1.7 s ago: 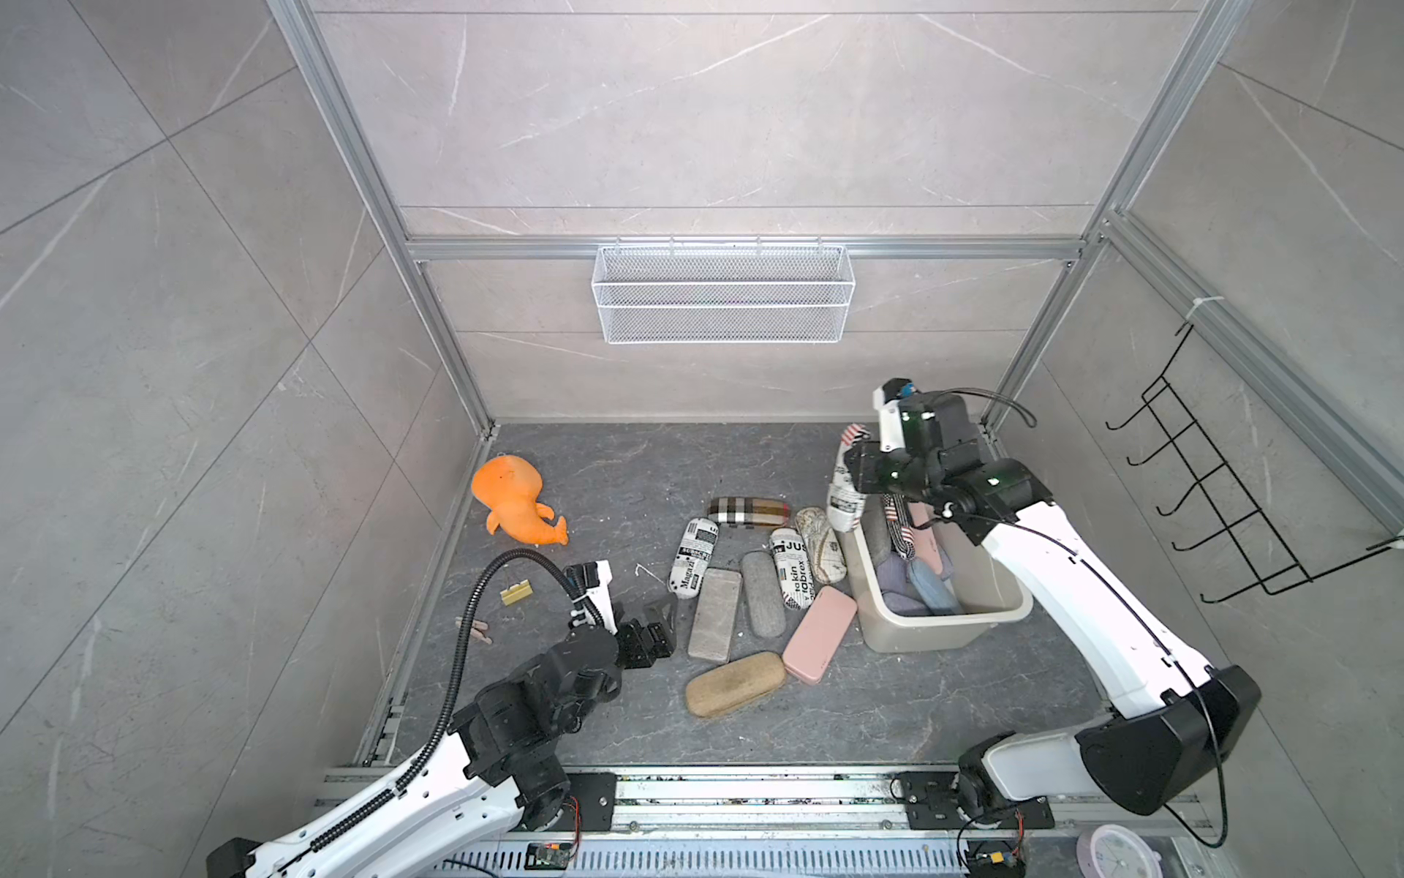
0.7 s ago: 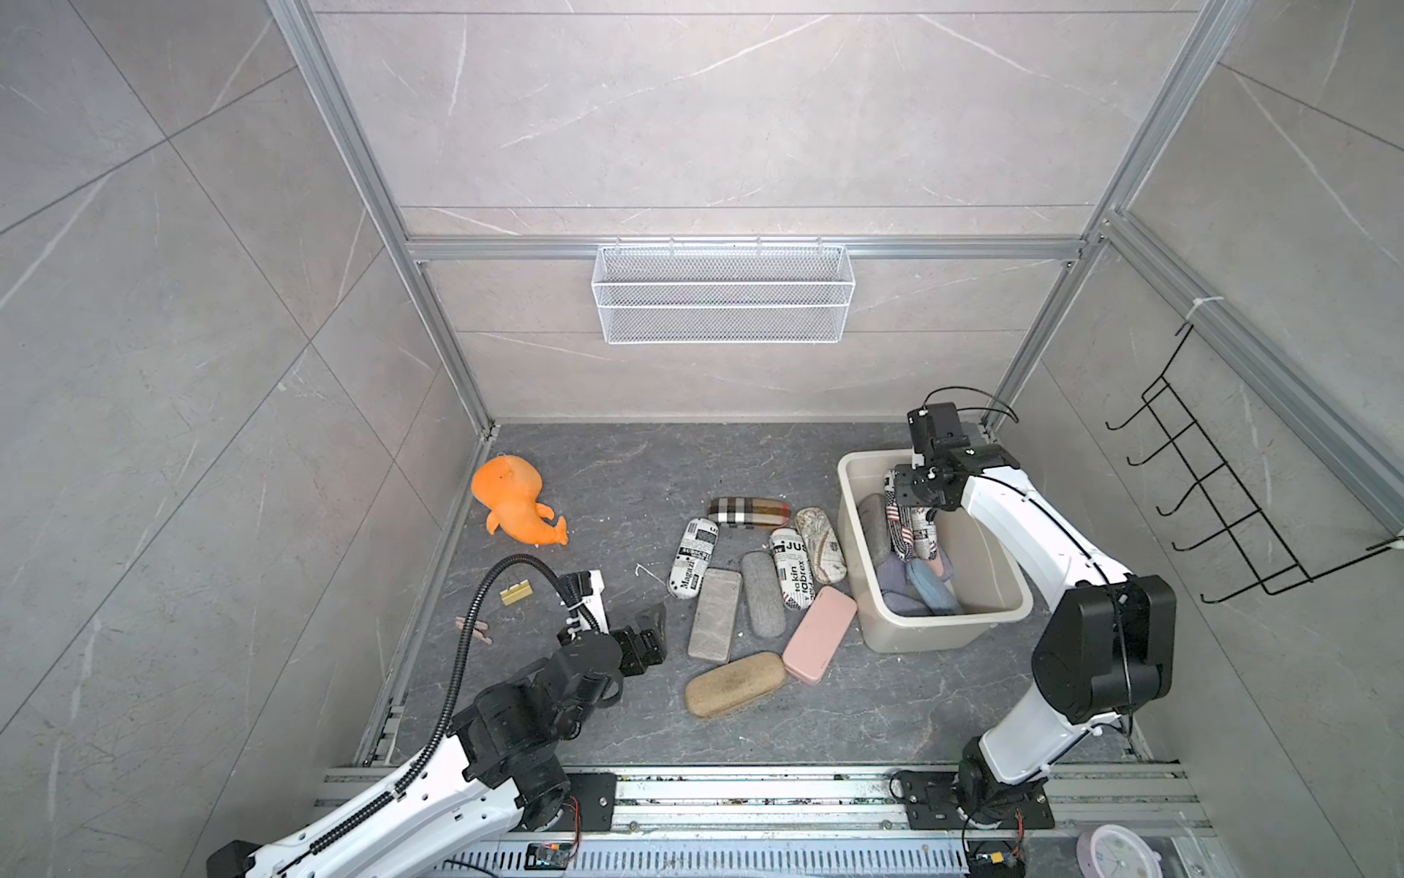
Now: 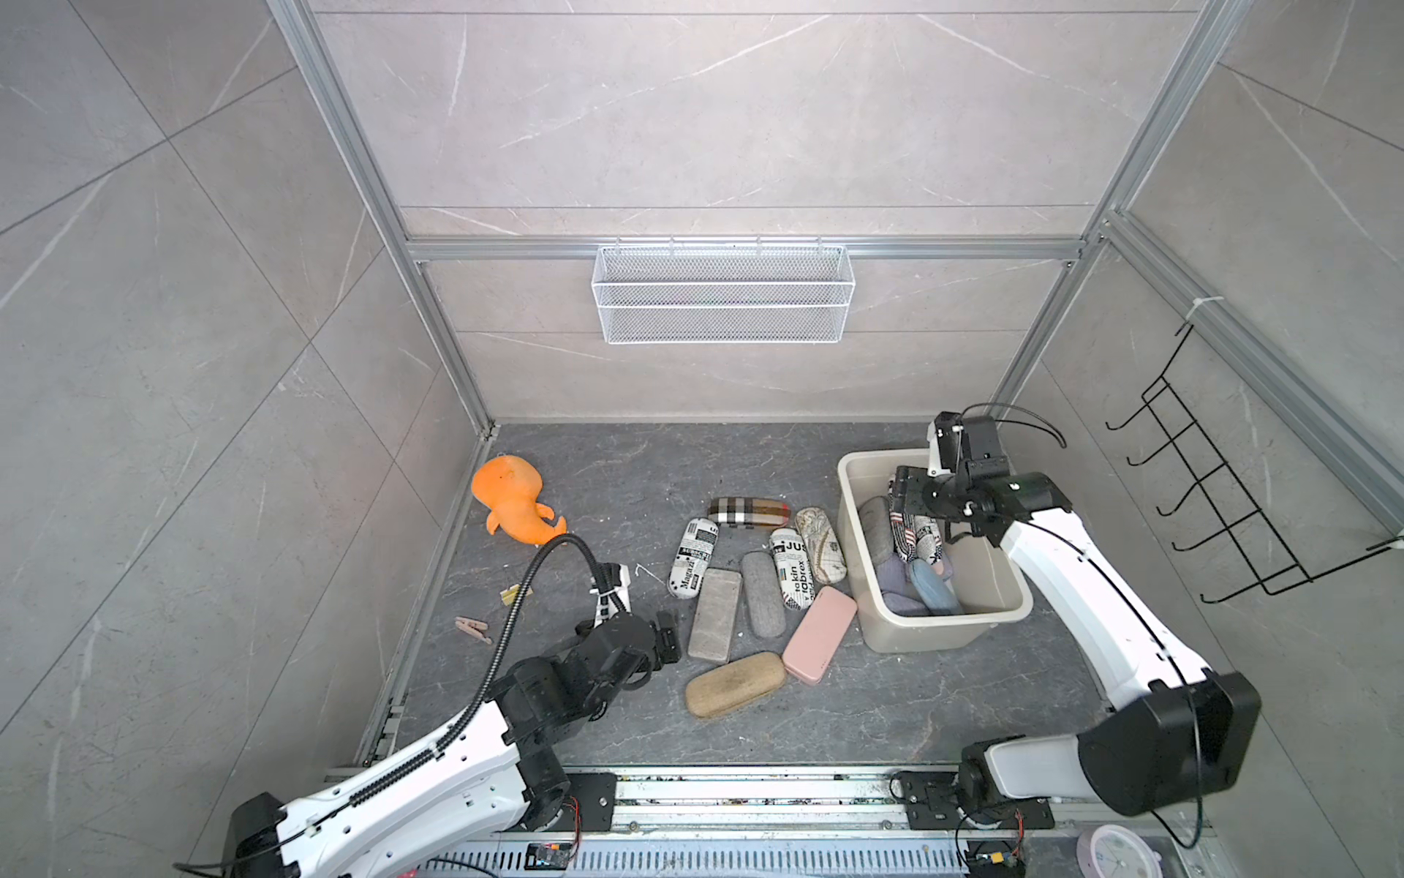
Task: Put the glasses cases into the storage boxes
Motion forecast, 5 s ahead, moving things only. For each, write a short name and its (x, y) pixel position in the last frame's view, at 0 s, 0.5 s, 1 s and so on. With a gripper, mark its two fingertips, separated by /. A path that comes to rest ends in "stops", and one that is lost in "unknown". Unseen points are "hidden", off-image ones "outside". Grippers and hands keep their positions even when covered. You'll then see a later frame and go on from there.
gray rectangular glasses case: (715, 615) (715, 615) (715, 615) (715, 615) (715, 615) (716, 606) (715, 586) (713, 565) (720, 555) (714, 544) (749, 518)
robot's left gripper: (620, 620)/(676, 614) (650, 601)/(707, 602) (686, 598)/(741, 606) (691, 625)/(743, 632) (690, 632)/(735, 636) (684, 634)/(724, 637) (696, 605)/(736, 611) (702, 585)/(739, 591) (710, 580)/(746, 587) (702, 576)/(748, 583) (634, 602)/(684, 593)
robot's right gripper: (895, 489)/(939, 494) (918, 522)/(961, 532) (902, 532)/(944, 544) (888, 535)/(933, 547) (887, 536)/(929, 548) (886, 538)/(925, 550) (859, 529)/(891, 537) (772, 535)/(803, 533) (711, 553)/(741, 548) (707, 545)/(724, 542) (712, 521)/(731, 518)

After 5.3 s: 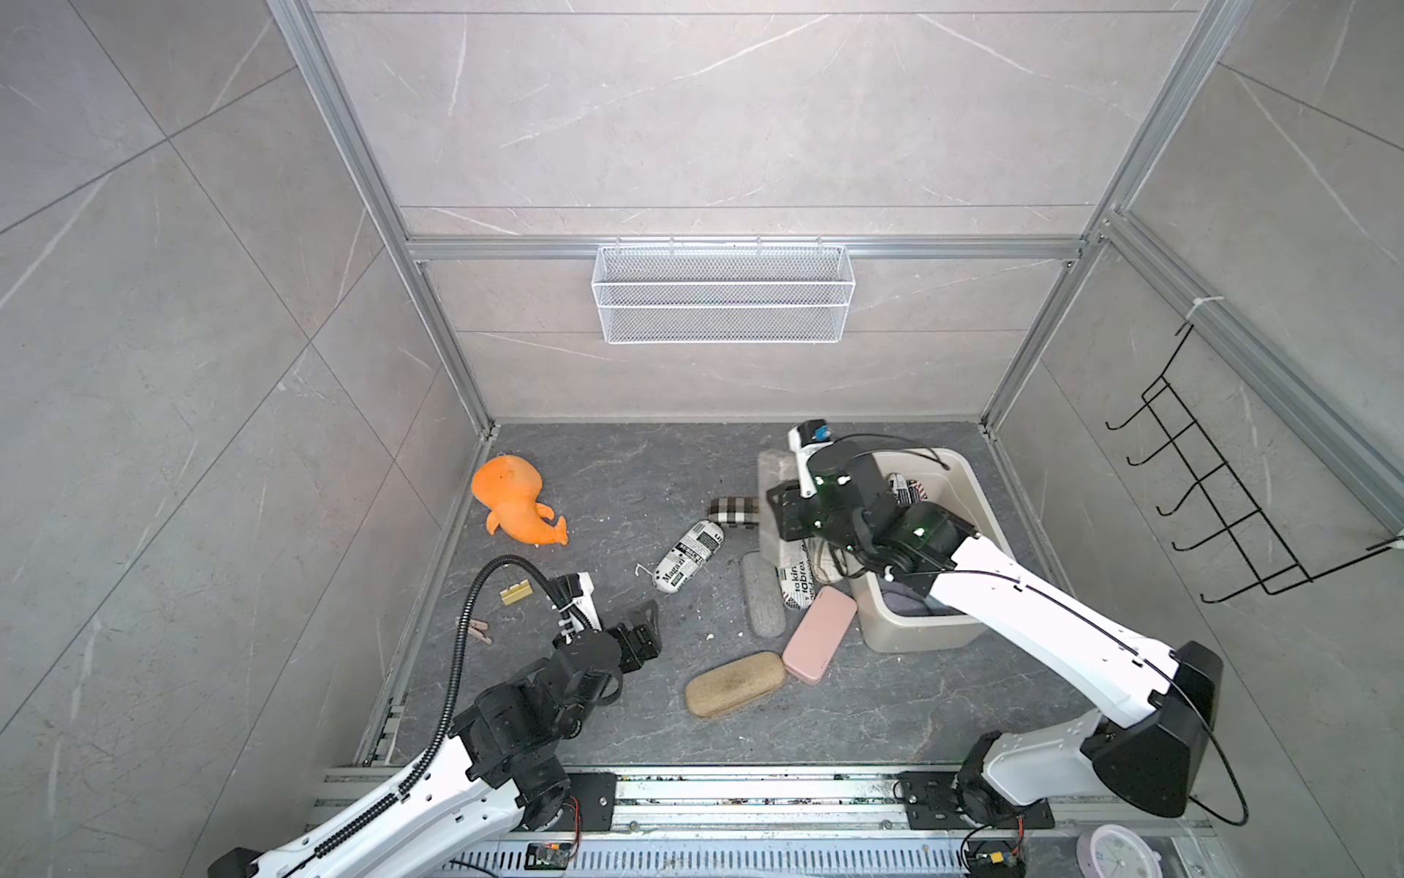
gray rectangular glasses case: (777, 500) hidden (959, 522) (951, 538) (954, 540) hidden hidden hidden hidden hidden hidden
newspaper print glasses case: (689, 555) (689, 555) (689, 555) (689, 555) (689, 555) (689, 555) (689, 555) (688, 556) (690, 557) (706, 556) (722, 555)
robot's left gripper: (604, 622)/(655, 605) (608, 626)/(660, 610) (615, 629)/(667, 613) (635, 621)/(688, 607) (661, 611)/(718, 611) (655, 597)/(711, 604) (661, 554)/(705, 567) (665, 553)/(705, 569) (668, 561)/(700, 574) (675, 604)/(707, 616) (699, 584)/(733, 590)
robot's right gripper: (769, 495)/(789, 492) (933, 453)/(958, 454) (951, 498)/(974, 497) (927, 500)/(962, 500) (918, 486)/(957, 491) (890, 520)/(937, 526) (885, 522)/(938, 528) (888, 523)/(941, 526) (885, 525)/(936, 528) (881, 527)/(928, 530) (849, 522)/(886, 530)

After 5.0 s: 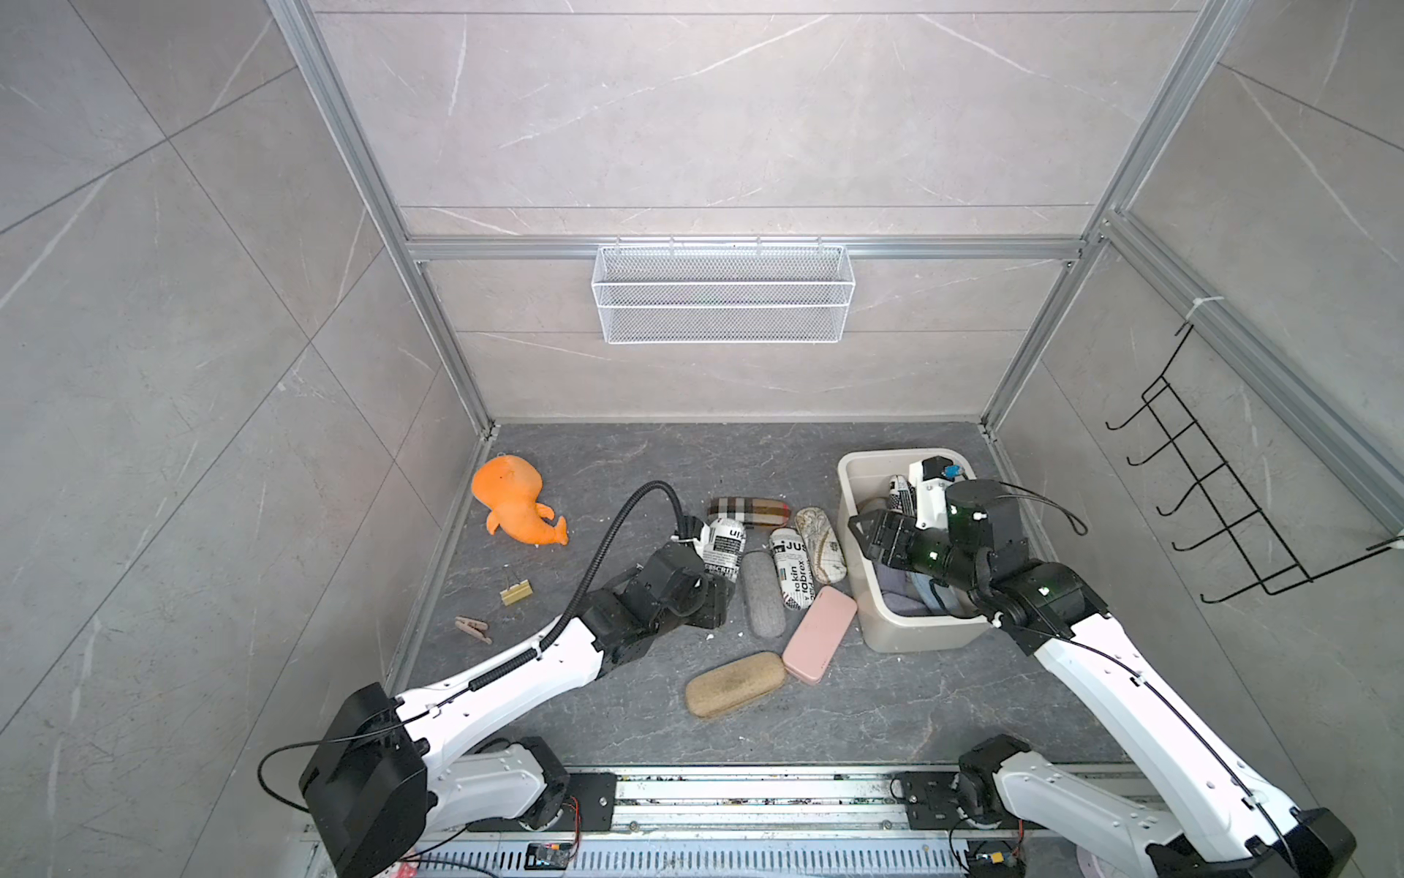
newspaper print glasses case: (722, 555) (768, 538) (770, 538) (770, 540) (814, 507) (860, 538) (899, 566) (905, 583) stops
robot's left gripper: (699, 584)/(733, 590) (750, 565)/(780, 574) (753, 566)/(782, 574) (746, 566)/(789, 578) (688, 578)/(735, 588) (673, 588)/(723, 596) (674, 595)/(724, 601) (680, 603)/(729, 609) (694, 612)/(740, 619) (688, 636)/(742, 660) (703, 668)/(750, 709)
robot's right gripper: (849, 522)/(886, 530) (788, 533)/(818, 539) (763, 537)/(790, 541) (762, 540)/(778, 542) (810, 504)/(827, 505) (900, 511)/(923, 512) (876, 558)/(905, 557) (889, 542)/(909, 542) (884, 566)/(901, 566) (876, 539)/(914, 541) (868, 542)/(916, 546)

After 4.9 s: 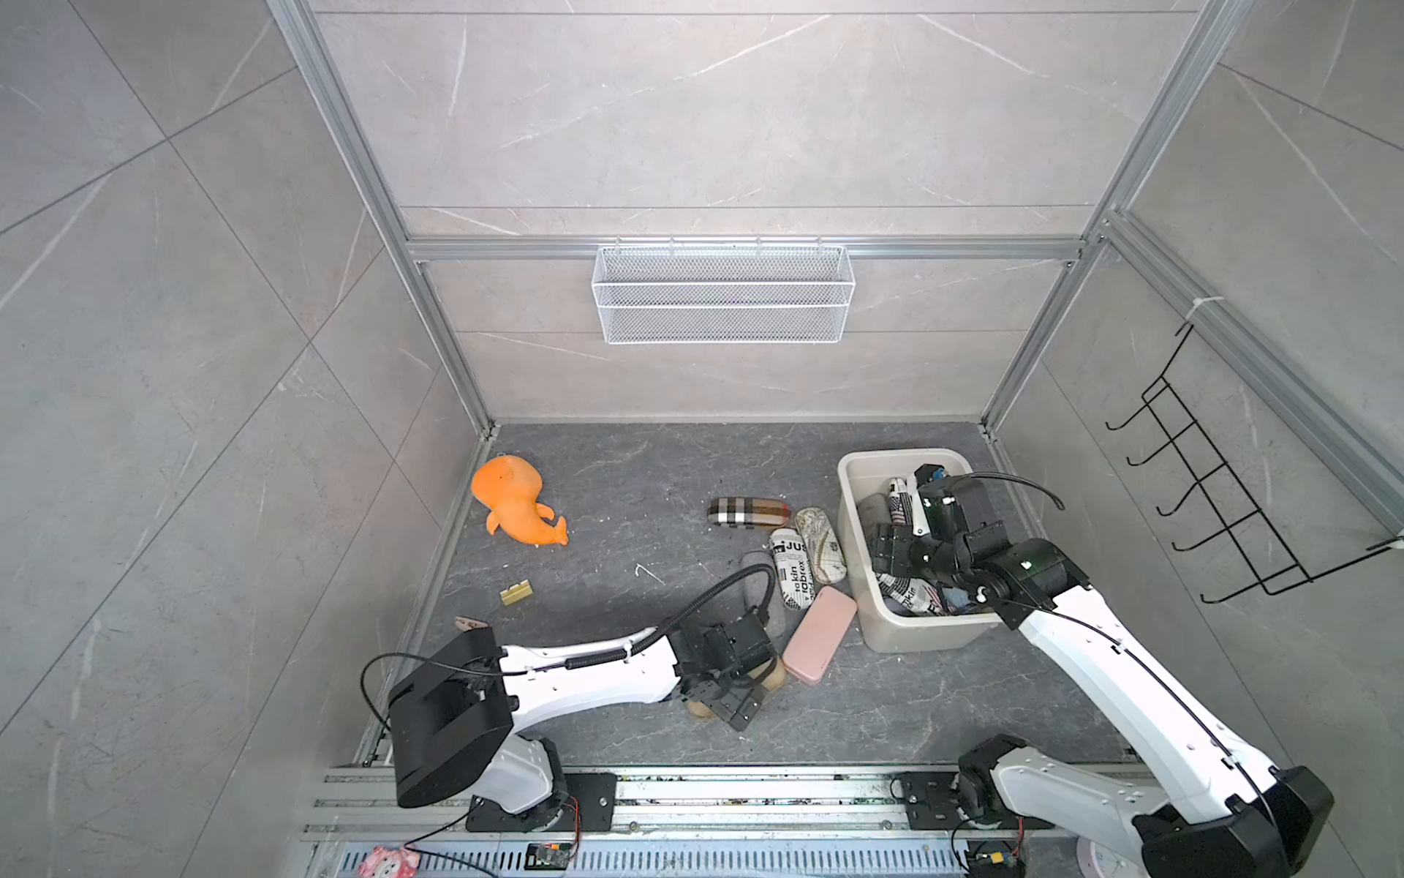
tan glasses case: (735, 683) (735, 683) (720, 692) (700, 666) (692, 658) (689, 660) (691, 657) (703, 616) (733, 579) (744, 573) (750, 569)
robot's left gripper: (700, 665)/(747, 704) (703, 667)/(741, 704) (697, 686)/(729, 714) (679, 667)/(716, 683) (658, 665)/(696, 672) (658, 672)/(710, 681) (667, 676)/(709, 681) (677, 650)/(715, 654) (716, 605)/(752, 613) (731, 595)/(766, 605) (728, 590)/(776, 605)
robot's right gripper: (869, 541)/(917, 545) (867, 547)/(915, 550) (871, 545)/(917, 549) (866, 544)/(911, 547) (866, 539)/(910, 542) (864, 539)/(908, 542) (856, 544)/(894, 547) (829, 554)/(865, 554) (771, 559)/(805, 555) (739, 565)/(769, 562) (739, 563)/(757, 561)

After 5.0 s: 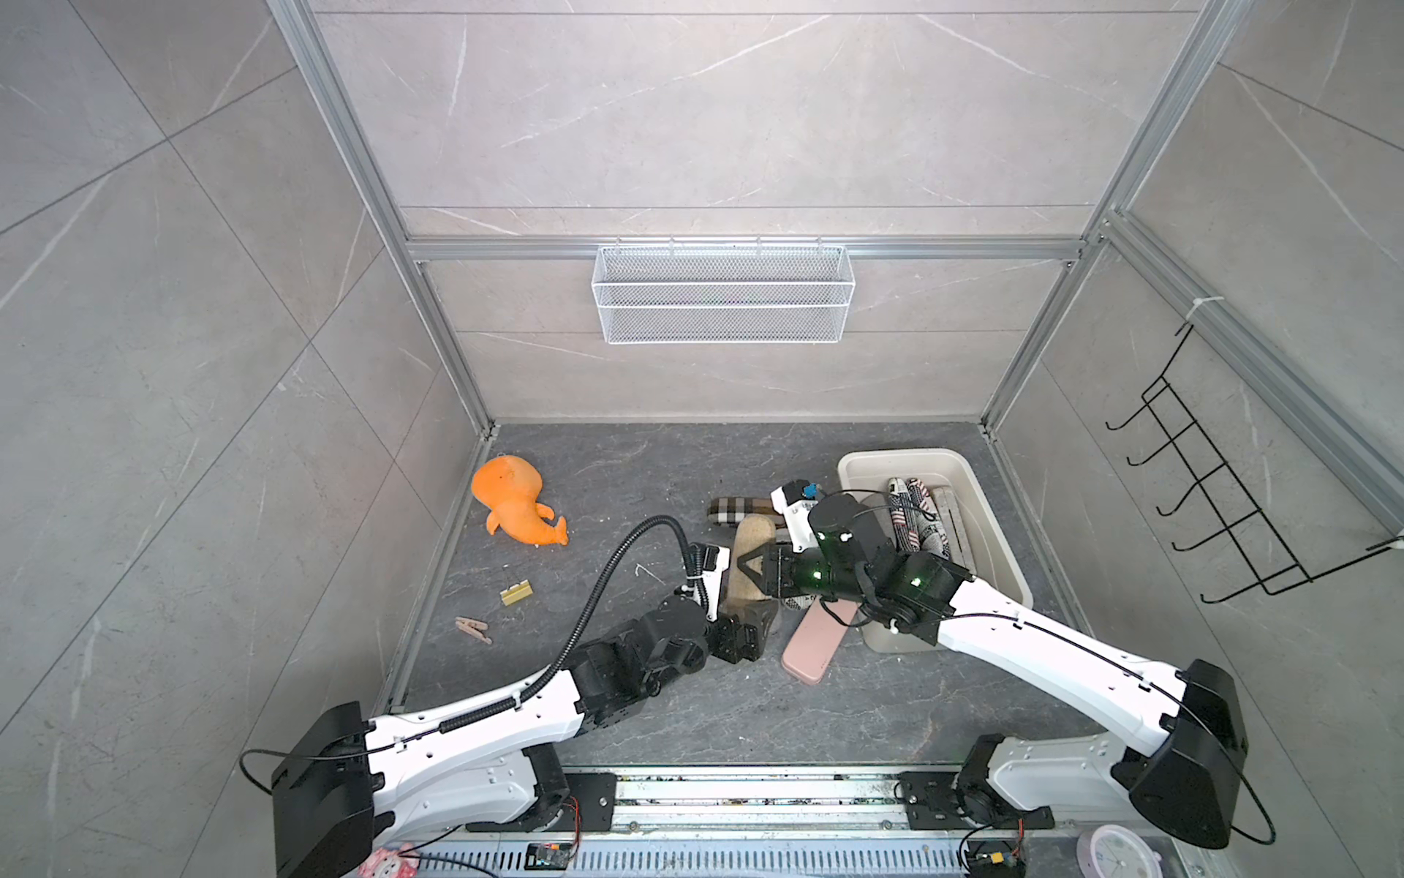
tan glasses case: (750, 569) (829, 530) (921, 539) (928, 571) stops
robot's left gripper: (728, 590)/(776, 605) (694, 601)/(742, 613) (677, 606)/(728, 616) (681, 614)/(733, 625) (695, 608)/(747, 619) (721, 580)/(776, 588) (716, 567)/(769, 566) (725, 588)/(773, 590) (738, 604)/(783, 609) (733, 616)/(768, 620) (724, 623)/(758, 630)
robot's right gripper: (739, 563)/(757, 561) (831, 497)/(853, 497) (915, 519)/(942, 520) (910, 560)/(938, 559) (901, 558)/(938, 560) (899, 563)/(933, 567) (900, 545)/(953, 554) (895, 554)/(946, 563) (890, 560)/(940, 569) stops

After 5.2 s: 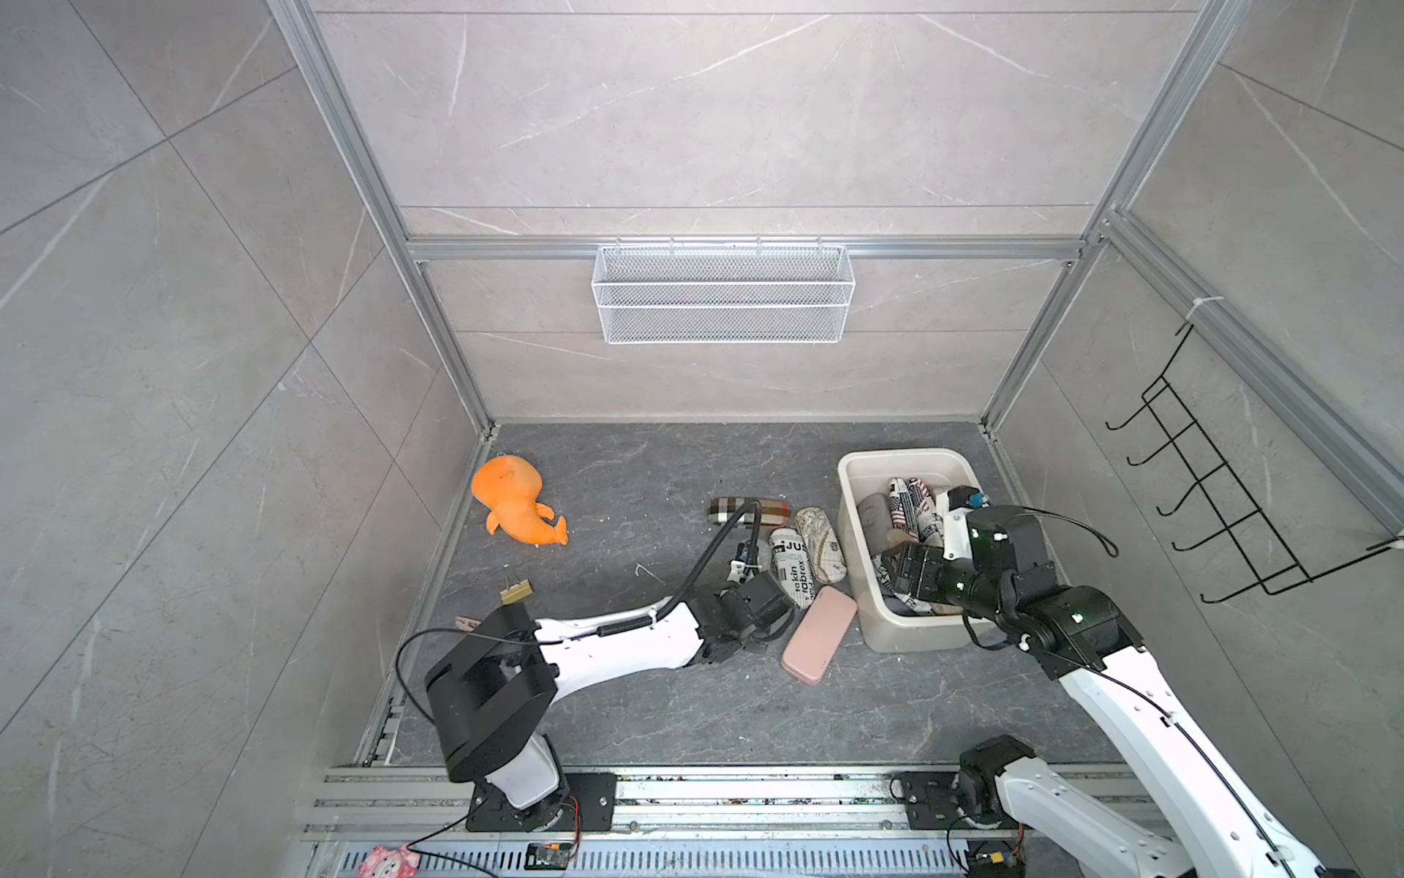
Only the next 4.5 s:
gray rounded fabric glasses case: (759, 595) (789, 554) (802, 543) (806, 538) (839, 523) (883, 502) (893, 494) (874, 510) (873, 520) (873, 522)
robot's left gripper: (726, 613)/(760, 621) (771, 582)/(804, 592) (788, 579)/(820, 590) (785, 578)/(824, 592) (739, 586)/(787, 600) (679, 599)/(730, 598) (669, 603)/(721, 601) (650, 607)/(702, 604) (668, 619)/(720, 621) (746, 622)/(798, 639)
robot's right gripper: (883, 556)/(927, 564) (849, 534)/(876, 541) (807, 541)/(828, 545) (796, 546)/(810, 548) (822, 515)/(840, 516) (884, 502)/(906, 504) (880, 491)/(902, 492) (857, 506)/(881, 505) (863, 495)/(895, 495) (887, 515)/(929, 519)

